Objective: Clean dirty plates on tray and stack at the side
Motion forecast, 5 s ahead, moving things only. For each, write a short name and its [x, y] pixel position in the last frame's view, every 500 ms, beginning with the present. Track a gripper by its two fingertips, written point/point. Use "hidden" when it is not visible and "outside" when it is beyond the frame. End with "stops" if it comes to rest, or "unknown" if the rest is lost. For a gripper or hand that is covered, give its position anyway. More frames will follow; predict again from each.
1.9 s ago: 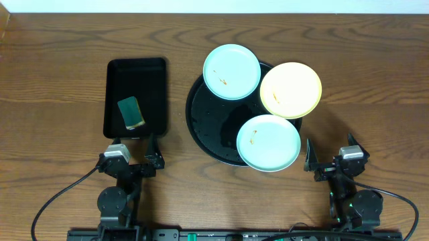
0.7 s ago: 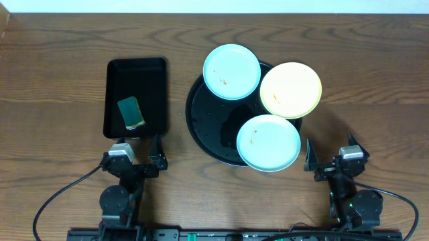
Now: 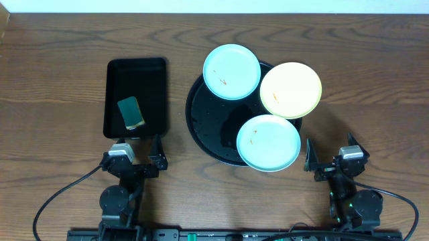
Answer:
green and yellow sponge: [131, 112] [131, 112] [131, 112] [131, 112] [131, 112] [131, 112] [134, 111] [138, 108] [142, 105] [141, 104] [139, 103]
robot's left gripper: [124, 137]/[158, 136] [127, 135]/[161, 137] [104, 125]/[144, 127] [102, 83]/[146, 78] [103, 93]/[134, 86] [115, 112]/[142, 104] [123, 119]/[148, 111] [132, 111]/[151, 107] [130, 106]/[148, 105] [124, 97]/[148, 94] [131, 100]/[150, 97]

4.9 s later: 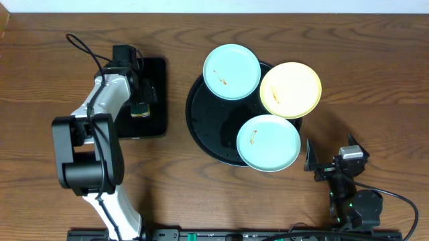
green and yellow sponge: [139, 104] [136, 98] [133, 93] [130, 88] [133, 86] [134, 84] [135, 84] [137, 86] stops
robot's left gripper: [128, 97]/[150, 94] [135, 94]/[137, 93] [125, 83]/[127, 82] [125, 81]/[127, 81] [132, 78]/[133, 78] [133, 77]/[135, 77] [134, 77]/[135, 77] [135, 78]/[137, 78] stops
robot's right gripper: [310, 140]/[346, 135] [310, 140]/[346, 135] [310, 140]/[346, 135] [310, 140]/[347, 135] [301, 143]/[336, 133] [310, 123]/[347, 117] [305, 114]/[328, 115] [302, 139]/[316, 144] [296, 148]/[307, 151] [293, 151]/[300, 153] [297, 150]/[297, 150]

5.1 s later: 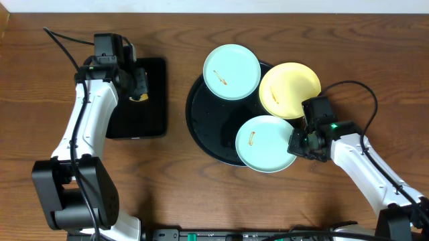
green and yellow sponge: [137, 88] [138, 83] [139, 79] [140, 76] [142, 68] [178, 90] [213, 111] [238, 128] [244, 138] stops
pale green plate: [267, 144] [260, 128] [256, 114] [258, 113] [258, 122] [256, 126] [254, 131] stops
robot's left gripper: [136, 81]/[138, 81] [136, 80]/[138, 80] [138, 73]/[140, 73] [139, 73]/[141, 73] [131, 57]/[133, 57] [187, 69]/[189, 70] [226, 104]/[228, 105] [242, 129]/[244, 130] [246, 134]/[247, 135] [247, 138]/[248, 139] [245, 133]/[247, 134]
robot's right gripper: [297, 149]/[297, 149] [296, 113]/[296, 113] [284, 104]/[284, 104] [286, 105]/[286, 105] [287, 116]/[287, 116] [280, 134]/[280, 134] [280, 131]/[280, 131] [283, 131]/[283, 131] stops

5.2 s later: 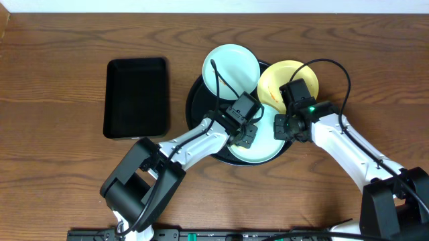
green and yellow sponge: [243, 136] [243, 132] [242, 129] [243, 125] [245, 118] [228, 108] [185, 105] [170, 99] [155, 94] [148, 92] [149, 93]
pale green plate: [255, 133] [255, 133] [255, 133] [255, 133] [255, 133] [255, 130] [254, 120] [254, 105] [253, 90] [256, 87] [306, 78]
robot's left gripper: [245, 133]/[247, 134] [244, 126]/[246, 127] [244, 121]/[245, 122] [242, 117]/[244, 118] [244, 109]/[246, 110] [246, 81]/[248, 82] [166, 70]/[168, 70] [142, 83]/[144, 82] [147, 87]/[148, 87] stops
robot's right gripper: [285, 132]/[285, 132] [285, 132]/[285, 132] [285, 132]/[285, 132] [285, 132]/[285, 132] [285, 132]/[285, 132] [285, 132]/[285, 132] [285, 103]/[285, 103] [280, 88]/[280, 88] [280, 82]/[280, 82] [270, 84]/[270, 84] [324, 73]/[324, 73]

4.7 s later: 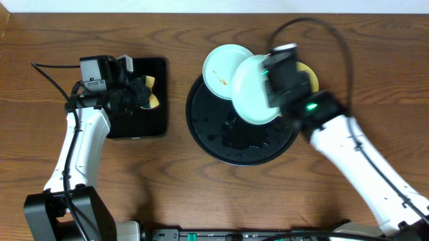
green and yellow sponge: [149, 92] [149, 94] [149, 94] [149, 95] [149, 96] [149, 97] [149, 97] [149, 98] [146, 100] [141, 102] [140, 102]
pale green plate: [259, 90] [347, 67] [369, 76] [363, 86] [358, 86] stops
yellow plate: [288, 88] [288, 88] [288, 88] [288, 88] [288, 88] [288, 88] [287, 95] [286, 107] [278, 113] [262, 121] [263, 119]
robot's left gripper: [147, 89]/[148, 89] [147, 90]/[149, 90] [147, 91]/[149, 90] [148, 92]/[149, 91] [148, 93]/[149, 93] [148, 94]/[149, 93] [148, 94]/[149, 94] [147, 95]/[149, 94] [144, 100]/[145, 100] [139, 98]/[140, 98] [140, 96]/[143, 96]
robot's right gripper: [282, 79]/[282, 79] [377, 72]/[377, 72] [401, 85]/[401, 85] [386, 74]/[402, 86] [325, 72]/[346, 73] [307, 77]/[325, 76] [309, 88]/[318, 88] [314, 99]/[314, 99] [312, 108]/[312, 108] [292, 121]/[292, 121] [292, 119]/[292, 119]

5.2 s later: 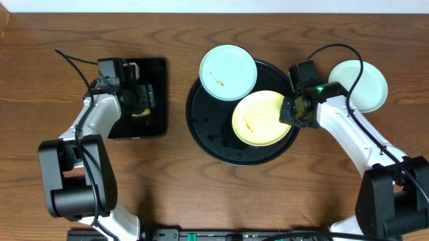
green and yellow sponge: [140, 102] [140, 104] [140, 106] [140, 104] [141, 103] [141, 101] [139, 101] [129, 87] [131, 90] [131, 83] [136, 89]
robot's left gripper: [130, 96]/[153, 94] [128, 99]/[152, 97] [138, 110]/[145, 109] [125, 108]/[150, 105] [123, 93]/[147, 89] [126, 90]/[147, 87] [133, 97]/[143, 96] [127, 83]/[128, 83] [129, 87]/[131, 87] [129, 78]/[131, 78] [126, 88]/[128, 88]

